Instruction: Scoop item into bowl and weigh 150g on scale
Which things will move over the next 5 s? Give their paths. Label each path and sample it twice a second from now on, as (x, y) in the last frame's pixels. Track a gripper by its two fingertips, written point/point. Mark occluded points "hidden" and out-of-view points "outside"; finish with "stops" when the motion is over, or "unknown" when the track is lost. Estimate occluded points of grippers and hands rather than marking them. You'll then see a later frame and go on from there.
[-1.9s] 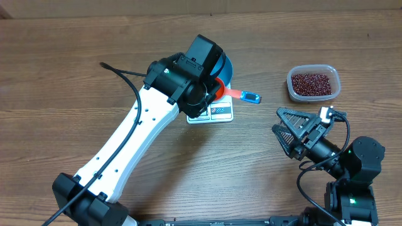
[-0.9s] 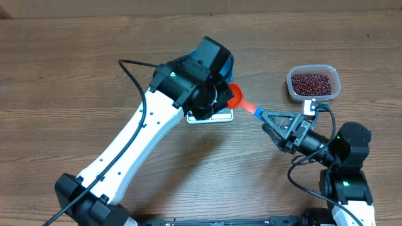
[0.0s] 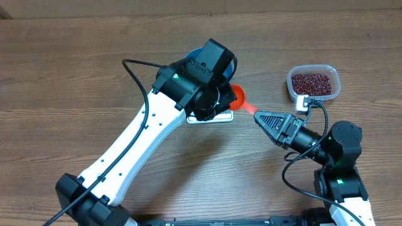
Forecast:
red measuring scoop: (248, 107) (249, 107) (249, 107) (249, 107) (251, 108) (251, 108) (251, 108) (251, 109) (251, 110) (251, 111) (256, 117)
robot's left gripper: (225, 105)/(226, 105) (227, 106)/(227, 106) (226, 107)/(226, 106) (226, 107)/(227, 106) (229, 107)/(230, 107) (229, 107)/(229, 107) (228, 106)/(228, 106) (213, 115)/(244, 97) (212, 115)/(243, 98) (214, 115)/(246, 102) (207, 115)/(242, 113)

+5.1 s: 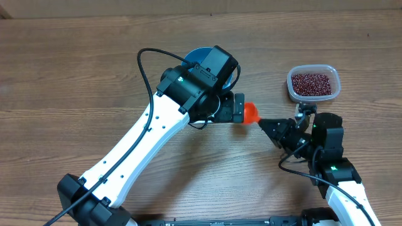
red measuring scoop: (258, 119) (267, 119) (277, 120) stops
robot's left gripper: (205, 115)/(240, 114) (211, 112)/(221, 112) (205, 108)/(206, 108) (206, 112)/(206, 113) (209, 111)/(209, 112) (209, 114)/(209, 114) (214, 114)/(215, 115) (214, 117)/(214, 117) (215, 116)/(215, 116) (215, 117)/(215, 117) (215, 113)/(215, 113)
robot's right gripper: (261, 122)/(261, 122) (278, 124)/(278, 124) (281, 123)/(281, 123) stops

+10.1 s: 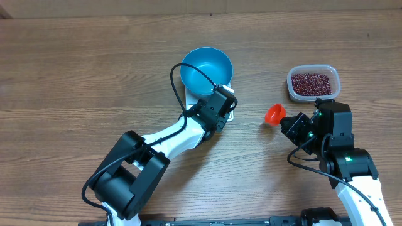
robot's left gripper: (213, 109)/(213, 109) (212, 108)/(213, 109) (212, 108)/(213, 108) (212, 107)/(213, 108) (212, 107)/(214, 108) (213, 107)/(213, 108) (213, 108)/(213, 108) (206, 115)/(206, 115) (187, 113)/(214, 127) (180, 117)/(209, 133) (180, 116)/(210, 133)

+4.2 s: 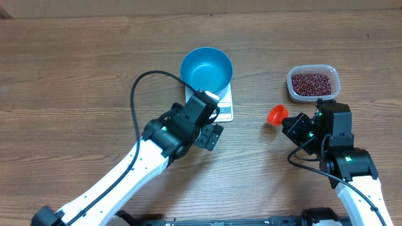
robot's left gripper: (185, 115)/(213, 130) (180, 117)/(209, 134) (180, 116)/(210, 132) (180, 116)/(210, 132) (180, 116)/(210, 132) (180, 116)/(210, 132) (180, 117)/(209, 133) (180, 120)/(208, 137) (168, 120)/(199, 138) (160, 116)/(193, 130) (163, 115)/(195, 130)

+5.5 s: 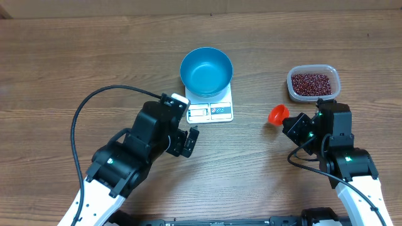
robot's left gripper: (163, 115)/(195, 129) (164, 115)/(196, 130) (164, 115)/(196, 130) (167, 107)/(199, 122) stops
robot's right gripper: (285, 122)/(285, 122) (285, 121)/(285, 121) (285, 121)/(285, 121) (285, 121)/(285, 121) (285, 121)/(285, 121) (285, 121)/(285, 121) (288, 124)/(288, 124) (303, 106)/(303, 106) (328, 86)/(328, 86) (340, 78)/(340, 78) (328, 79)/(328, 79)

